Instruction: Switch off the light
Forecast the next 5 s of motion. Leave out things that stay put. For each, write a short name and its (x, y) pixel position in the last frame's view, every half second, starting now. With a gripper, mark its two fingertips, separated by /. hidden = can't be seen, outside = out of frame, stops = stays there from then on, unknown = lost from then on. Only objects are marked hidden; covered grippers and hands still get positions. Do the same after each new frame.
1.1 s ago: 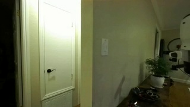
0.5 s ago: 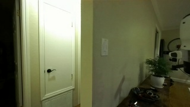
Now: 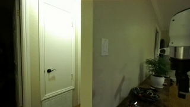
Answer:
gripper: (179, 86)/(182, 97) (157, 80)/(156, 88) (153, 79)/(152, 87) (148, 79)/(146, 86) (131, 71)/(127, 76) (123, 65)/(118, 67) (115, 59)/(113, 59) (111, 55)/(111, 55) (110, 52)/(109, 52) (106, 52)/(106, 52) (107, 53)/(106, 53)

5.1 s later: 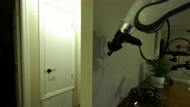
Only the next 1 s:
gripper: (109, 55)/(108, 55) (121, 66)/(120, 66) (135, 77)/(131, 79)

